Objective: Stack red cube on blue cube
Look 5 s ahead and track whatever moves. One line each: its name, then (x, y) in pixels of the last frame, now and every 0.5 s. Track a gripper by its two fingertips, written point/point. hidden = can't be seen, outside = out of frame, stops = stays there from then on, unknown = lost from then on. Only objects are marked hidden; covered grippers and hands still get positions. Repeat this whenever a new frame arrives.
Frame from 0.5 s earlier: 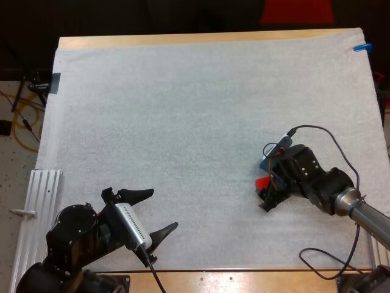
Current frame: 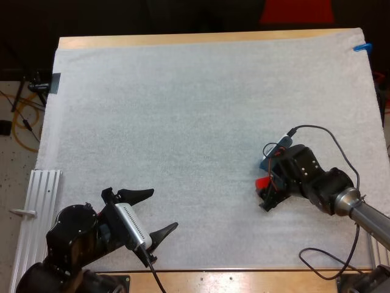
red cube: (264, 185) (261, 182) (258, 179) (257, 177) (256, 178) (254, 181) stops
robot's right gripper: (263, 190)/(275, 163) (261, 189)/(274, 163) (260, 188)/(271, 168) (260, 180)/(264, 173) (261, 183)/(267, 172) (258, 189)/(269, 171) (255, 192)/(268, 171) (256, 190)/(275, 164) (251, 187)/(270, 162) (248, 192)/(264, 171) (250, 187)/(260, 174)

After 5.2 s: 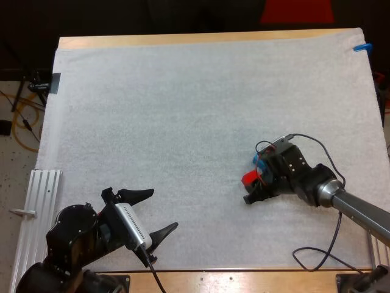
red cube: (252, 181) (263, 162) (267, 155) (266, 155) (264, 156) stops
robot's left gripper: (153, 195)/(174, 224) (153, 195)/(174, 224) (153, 195)/(174, 224) (153, 195)/(174, 224) (153, 195)/(174, 224) (153, 195)/(174, 224) (143, 176)/(169, 199) (88, 131)/(124, 141) (73, 173)/(115, 189) (80, 229)/(120, 244) (76, 216)/(115, 224)
robot's right gripper: (250, 186)/(259, 174) (259, 162)/(271, 148) (267, 160)/(279, 148) (263, 163)/(274, 151) (261, 161)/(273, 148) (260, 160)/(273, 146) (279, 141)/(297, 127) (354, 123)/(380, 114) (375, 167)/outside (372, 208)/outside (367, 210)/outside

